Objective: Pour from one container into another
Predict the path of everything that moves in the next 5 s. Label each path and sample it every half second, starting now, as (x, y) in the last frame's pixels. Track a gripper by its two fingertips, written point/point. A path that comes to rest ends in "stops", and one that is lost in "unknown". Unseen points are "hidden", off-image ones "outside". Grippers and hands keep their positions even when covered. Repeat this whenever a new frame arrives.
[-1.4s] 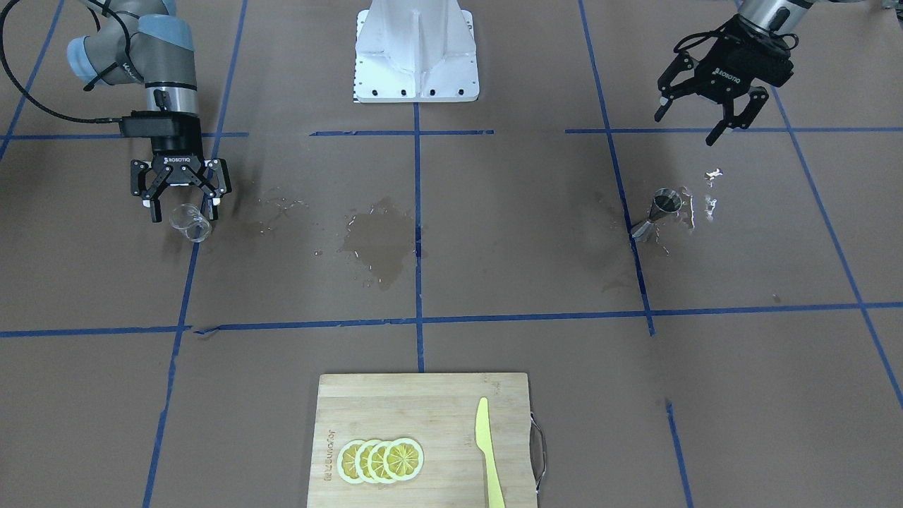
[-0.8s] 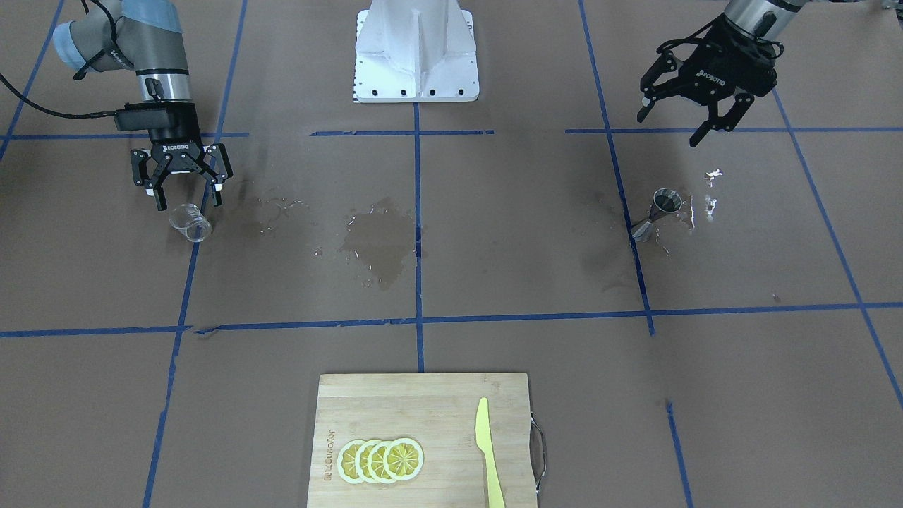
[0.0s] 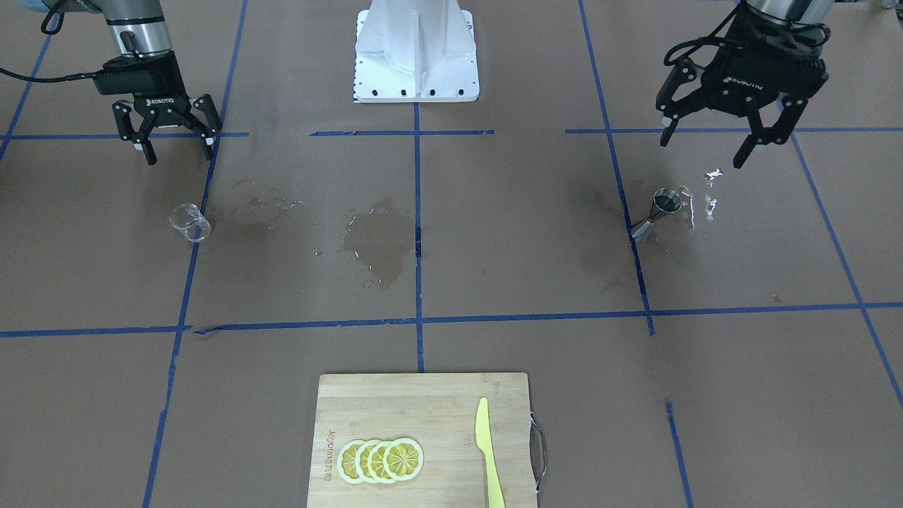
robot's left gripper: (734, 165)/(666, 145) (753, 201)/(681, 183) (784, 226)/(709, 207) (888, 257)/(810, 232) outside outside outside outside stops
robot's right gripper: (209, 159)/(156, 164) (178, 140)/(119, 139) (145, 142)/(75, 142) (48, 170)/outside outside outside outside outside outside outside outside

